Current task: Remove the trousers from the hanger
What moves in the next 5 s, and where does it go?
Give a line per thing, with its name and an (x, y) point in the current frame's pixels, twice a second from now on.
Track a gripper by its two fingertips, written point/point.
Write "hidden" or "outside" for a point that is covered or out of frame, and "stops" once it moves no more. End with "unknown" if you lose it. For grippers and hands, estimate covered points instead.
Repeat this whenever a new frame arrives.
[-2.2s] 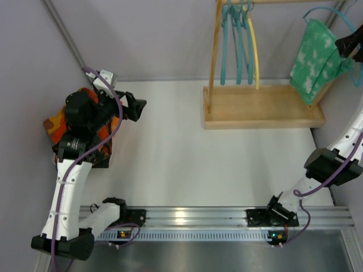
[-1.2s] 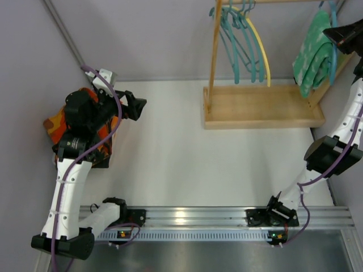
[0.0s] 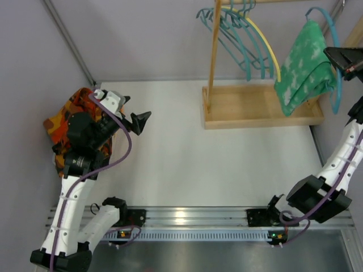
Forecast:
green patterned trousers: (305, 69) (292, 103) (276, 128) (275, 139) (274, 138) (272, 134) (271, 132) (271, 129) (261, 120) (246, 96) (190, 83)
blue hanger with metal hook: (329, 56) (309, 95) (293, 119) (291, 131) (291, 132) (291, 129) (289, 128) (289, 126) (287, 128) (292, 132) (298, 128)
yellow hanger: (259, 42) (259, 43) (255, 44) (251, 46) (245, 46) (239, 44) stops
bunch of teal hangers: (238, 41) (237, 41) (235, 41) (234, 42) (231, 42) (226, 41) stops
robot's left gripper: (131, 97)/(151, 112) (186, 113)/(198, 136) (235, 125)/(245, 150) (258, 131)/(268, 157) (268, 130)/(280, 154) (265, 120)/(277, 139) (266, 117)/(276, 135) (274, 123)/(275, 124) (256, 106)/(258, 108) (245, 69)/(247, 71) (178, 69)/(180, 71)
robot's right gripper: (326, 49)/(326, 49) (306, 87)/(306, 87) (287, 109)/(287, 109) (287, 116)/(287, 116) (285, 116)/(285, 116) (287, 112)/(287, 112) (284, 113)/(284, 113) (286, 111)/(286, 111) (285, 114)/(284, 114) (288, 119)/(288, 119) (292, 114)/(292, 115)

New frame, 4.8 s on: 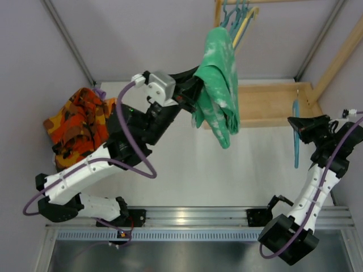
green patterned trousers: (217, 86) (134, 76) (47, 127) (52, 136) (70, 128) stops
blue hanger with metal hook: (296, 132) (303, 121) (304, 119) (308, 108) (318, 93) (317, 77) (299, 47) (283, 43) (271, 44) (273, 45) (274, 44)
yellow hanger: (239, 43) (239, 44) (235, 44) (243, 46) (248, 46) (249, 46) (255, 45) (256, 44) (256, 44) (261, 44) (258, 42)
bunch of teal hangers: (226, 40) (224, 40) (226, 41) (231, 43) (236, 44) (237, 43) (241, 42) stops
robot's left gripper: (204, 67)/(207, 68) (106, 61)/(109, 62) (15, 114)/(18, 112) (50, 107)/(53, 106) (77, 95)/(89, 93) (68, 72)/(97, 72) (72, 77)/(101, 78) (73, 81)/(102, 81) (88, 80)/(112, 81) (127, 73)/(148, 79) (162, 98)/(179, 108)
robot's right gripper: (290, 118)/(290, 118) (295, 109)/(296, 109) (295, 106)/(295, 106) (297, 97)/(298, 97) (305, 83)/(305, 83) (311, 64)/(311, 64) (293, 32)/(293, 32) (275, 29)/(275, 30) (274, 32)/(276, 46) (314, 56)/(321, 68) (278, 115)/(297, 114)

